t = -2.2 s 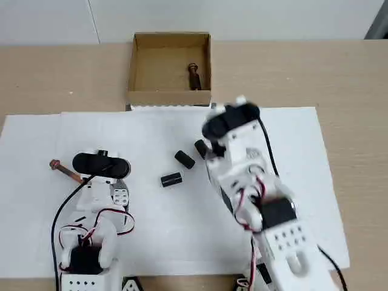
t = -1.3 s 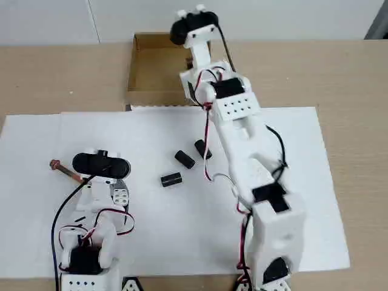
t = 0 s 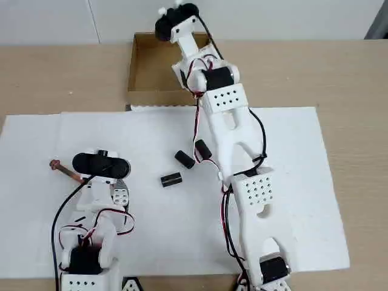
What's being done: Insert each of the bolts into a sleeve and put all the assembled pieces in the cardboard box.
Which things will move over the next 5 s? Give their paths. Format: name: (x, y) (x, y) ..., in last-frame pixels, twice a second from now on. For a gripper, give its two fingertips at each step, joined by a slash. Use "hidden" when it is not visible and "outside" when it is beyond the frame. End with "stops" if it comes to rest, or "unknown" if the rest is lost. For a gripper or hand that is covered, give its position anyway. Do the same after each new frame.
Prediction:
black sleeve: (203, 149) (203, 149) (203, 149) (203, 150) (203, 150) (203, 153) (204, 144) (208, 140) (236, 162) (263, 186) (277, 198)
left gripper: (113, 171)/(119, 172) (113, 171)/(119, 172) (113, 171)/(119, 172) (113, 171)/(119, 172) (113, 171)/(119, 172) (113, 171)/(119, 172) (113, 171)/(119, 172) (112, 170)/(117, 171) (94, 165)/(102, 165) (69, 165)/(80, 160) (50, 169)/(62, 158)
right gripper: (185, 74)/(196, 70) (184, 76)/(198, 72) (183, 79)/(199, 73) (189, 116)/(205, 109) (193, 152)/(209, 144) (196, 155)/(208, 149) (197, 147)/(208, 141) (203, 143)/(214, 137) (231, 164)/(242, 160) (257, 187)/(269, 185) (271, 198)/(283, 198)

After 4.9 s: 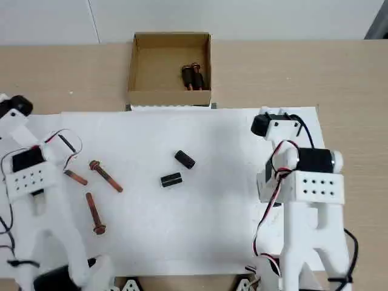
black sleeve: (276, 199) (279, 195) hidden hidden hidden hidden hidden (284, 177) (281, 179) (261, 180) (216, 178)
rusty bolt: (69, 173) (69, 173) (69, 173) (69, 173) (69, 173) (70, 170) (76, 160) (98, 161) (113, 155) (135, 162) (160, 167)
left gripper: (50, 169)/(62, 158) (48, 173)/(64, 158) (48, 173)/(64, 158) (48, 175)/(62, 160) (58, 176)/(67, 164) (61, 169)/(67, 162) (67, 156)/(74, 151) (90, 152)/(98, 149) (105, 144)/(114, 141) (126, 150)/(136, 146) (149, 156)/(159, 153)
right gripper: (270, 199)/(282, 198) (273, 195)/(286, 195) (273, 191)/(286, 191) (273, 189)/(286, 189) (273, 189)/(286, 189) (274, 189)/(286, 189) (275, 188)/(287, 188) (277, 178)/(290, 178) (275, 178)/(288, 178) (254, 177)/(267, 175) (210, 178)/(222, 172)

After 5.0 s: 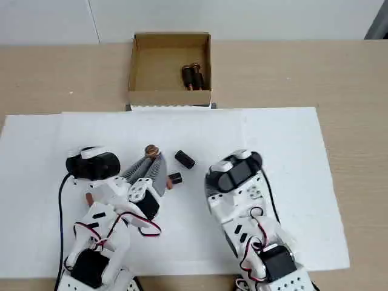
black sleeve: (216, 178) (193, 189) hidden hidden hidden hidden hidden hidden (230, 152) (209, 97) (190, 65)
rusty bolt: (160, 167) (175, 166) (174, 166) (181, 175) (188, 185) (191, 191) hidden (218, 177) (231, 156) (212, 101) (193, 71)
left gripper: (149, 156)/(159, 153) (162, 155)/(175, 152) (161, 156)/(174, 152) (168, 165)/(181, 163) (176, 175)/(188, 175) (177, 173)/(190, 183) (171, 164)/(189, 170) (140, 159)/(145, 160) (118, 164)/(124, 165) stops
right gripper: (210, 178)/(222, 172) (187, 190)/(199, 182) (185, 193)/(196, 185) (185, 192)/(197, 184) (185, 192)/(197, 184) (186, 192)/(198, 184) (188, 190)/(199, 182) (210, 175)/(222, 169) (222, 152)/(235, 148) (202, 99)/(216, 96) (182, 68)/(194, 63)

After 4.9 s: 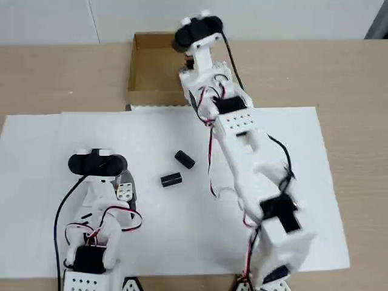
black sleeve: (190, 65) hidden hidden (183, 69) hidden hidden (183, 69) stops
rusty bolt: (193, 71) hidden hidden (183, 74) hidden hidden (183, 74) stops
right gripper: (184, 69)/(196, 64) (175, 65)/(187, 59) (174, 66)/(188, 58) (176, 77)/(193, 69) (183, 102)/(198, 95) (192, 126)/(205, 118) (189, 154)/(203, 145) (179, 166)/(192, 155) (180, 165)/(191, 155) (180, 164)/(190, 155) (212, 148)/(223, 142)

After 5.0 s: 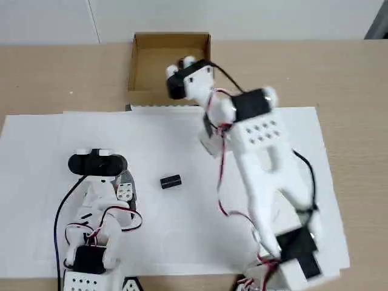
black sleeve: hidden hidden hidden (286, 182) (288, 179) (288, 177) (288, 176) (288, 176) (288, 176) (294, 171) (299, 176)
rusty bolt: (106, 176) hidden hidden (106, 176) (106, 177) (106, 178) (106, 178) (106, 178) (104, 180) (108, 168) (112, 150)
left gripper: (119, 164)/(124, 165) (104, 172)/(110, 173) (97, 173)/(104, 170) (90, 173)/(100, 166) (88, 174)/(101, 164) (88, 176)/(104, 166) (89, 174)/(103, 165) (91, 172)/(102, 165) (94, 174)/(103, 168) (99, 160)/(108, 156) (105, 139)/(114, 136)
right gripper: (212, 148)/(223, 142) (254, 179)/(267, 176) (268, 182)/(281, 182) (280, 182)/(293, 184) (282, 179)/(295, 182) (281, 177)/(294, 179) (281, 176)/(294, 178) (281, 176)/(294, 178) (281, 176)/(294, 178) (287, 171)/(301, 174) (292, 174)/(306, 176)

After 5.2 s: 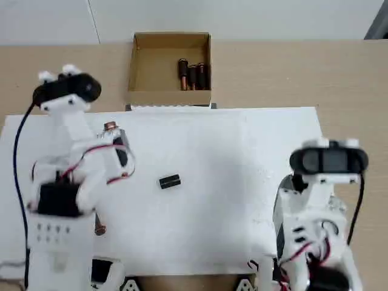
black sleeve: (300, 182) (287, 188) hidden (198, 175) (186, 177) (184, 178) (183, 180) (181, 182) (181, 181) (183, 178) (185, 178)
rusty bolt: (113, 143) (116, 161) (122, 161) (142, 155) (160, 158) (162, 155) (163, 153) (166, 156) (166, 157) (168, 158) (170, 159)
left gripper: (106, 131)/(116, 129) (106, 148)/(118, 144) (112, 150)/(124, 145) (130, 142)/(143, 140) (146, 146)/(159, 142) (147, 144)/(161, 140) (148, 143)/(162, 139) (150, 145)/(164, 142) (151, 146)/(165, 142) (154, 147)/(167, 144) (157, 149)/(170, 146)
right gripper: (292, 178)/(307, 179) (271, 182)/(285, 181) (229, 174)/(241, 169) (193, 179)/(205, 172) (181, 182)/(193, 172) (179, 183)/(192, 173) (178, 185)/(190, 174) (175, 186)/(187, 175) (175, 185)/(187, 174) (177, 182)/(189, 172) (179, 181)/(190, 171)

